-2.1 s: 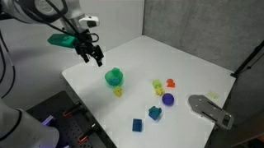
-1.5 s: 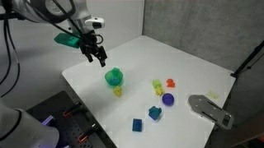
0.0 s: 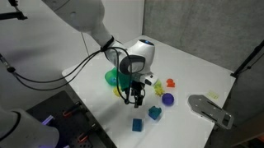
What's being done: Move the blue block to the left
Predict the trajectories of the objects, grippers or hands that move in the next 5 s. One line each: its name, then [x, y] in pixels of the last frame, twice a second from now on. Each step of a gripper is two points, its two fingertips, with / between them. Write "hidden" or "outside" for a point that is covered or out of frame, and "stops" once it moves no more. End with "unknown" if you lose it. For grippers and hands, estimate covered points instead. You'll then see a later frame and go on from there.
gripper: [136, 108]/[133, 97] [139, 121]/[138, 108] [141, 125]/[141, 112] [140, 125]/[140, 112] [141, 120]/[140, 108] [140, 120]/[138, 109] [138, 122]/[136, 110] [138, 122]/[136, 110] [138, 119]/[135, 108] [136, 114]/[134, 104] [135, 111]/[132, 102]

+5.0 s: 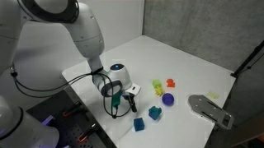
gripper: [135, 111]/[132, 102] [140, 114]/[138, 104] [140, 119]/[138, 108] [139, 118]/[136, 107] [139, 119]/[136, 108] [138, 119]/[135, 108] [136, 116]/[133, 106] [129, 113]/[126, 103] [127, 102]/[124, 93] [135, 109]/[130, 99] [141, 118]/[134, 107]

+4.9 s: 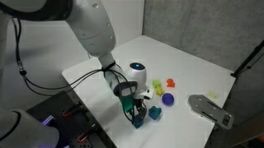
blue block: [137, 121] [137, 121] [137, 120] [133, 111] [132, 99] [131, 90] [130, 87] stops
gripper: [140, 117]/[134, 106] [142, 124]/[135, 113] [140, 122]/[136, 116] [137, 113]/[132, 108] [135, 100]/[131, 96] [134, 91]/[131, 88] [133, 87]/[128, 82] [135, 82]/[129, 76] [137, 80]/[130, 73] [134, 80]/[126, 72] [126, 69]/[118, 60]

